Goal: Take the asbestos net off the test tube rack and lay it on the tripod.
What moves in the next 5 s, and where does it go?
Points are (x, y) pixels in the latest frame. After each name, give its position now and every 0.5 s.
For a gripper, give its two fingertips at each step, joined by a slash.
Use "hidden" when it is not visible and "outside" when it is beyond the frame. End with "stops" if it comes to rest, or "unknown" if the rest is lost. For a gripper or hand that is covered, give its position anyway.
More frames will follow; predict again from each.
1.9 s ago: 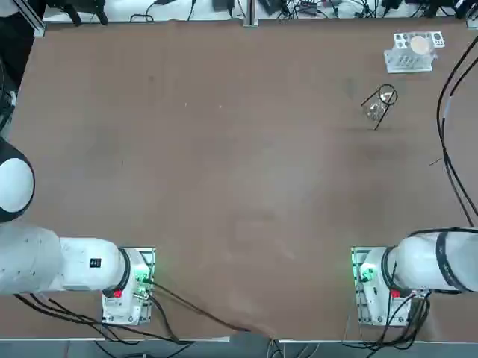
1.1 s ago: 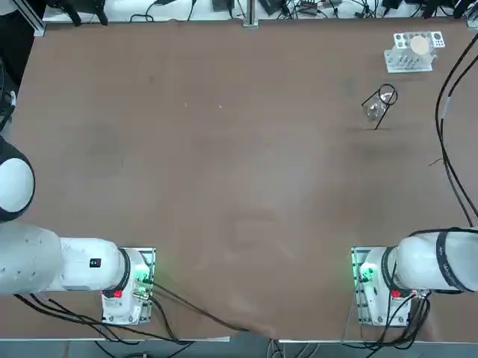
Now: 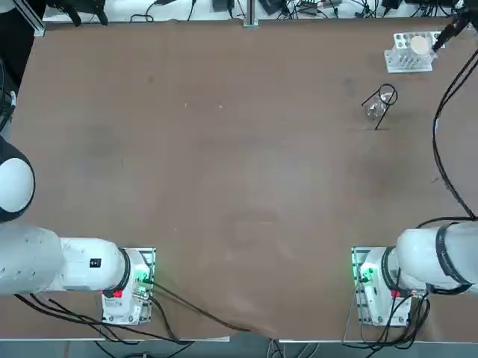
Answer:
asbestos net with white disc: (420, 45) (420, 45) (420, 45) (420, 45) (420, 45) (420, 45) (420, 45) (419, 44) (422, 40) (441, 22) (436, 29)
right gripper: (434, 50)/(442, 44) (439, 66)/(449, 66) (438, 69)/(444, 72) (432, 59)/(436, 66) (426, 49)/(429, 59) (423, 44)/(425, 54) (421, 43)/(423, 49) (421, 42)/(422, 44) (427, 36)/(428, 38) (446, 16)/(447, 19) (438, 22)/(439, 24)

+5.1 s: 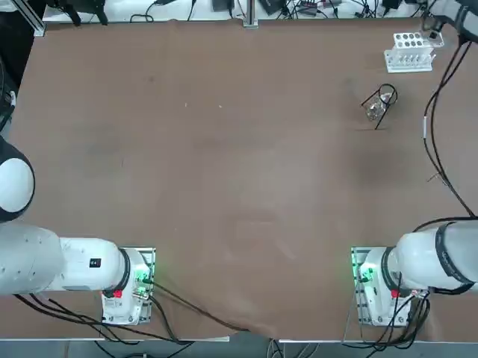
asbestos net with white disc: (435, 31) (418, 57) (406, 77) (400, 89) (398, 91) (396, 93) (395, 94) (393, 95) (392, 97) stops
right gripper: (436, 23)/(437, 25) (415, 47)/(416, 49) (400, 67)/(400, 69) (391, 78)/(392, 81) (388, 81)/(389, 83) (386, 83)/(387, 85) (384, 84)/(385, 86) (382, 85)/(383, 88) (381, 87)/(381, 89) (379, 88)/(380, 90) (378, 84)/(377, 92)

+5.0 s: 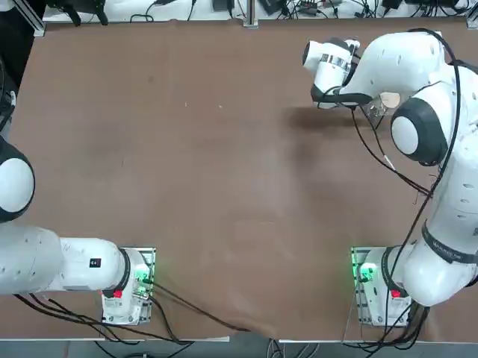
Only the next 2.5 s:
right gripper: (378, 84)/(377, 92) (373, 66)/(372, 79) (382, 22)/(381, 37) outside outside outside

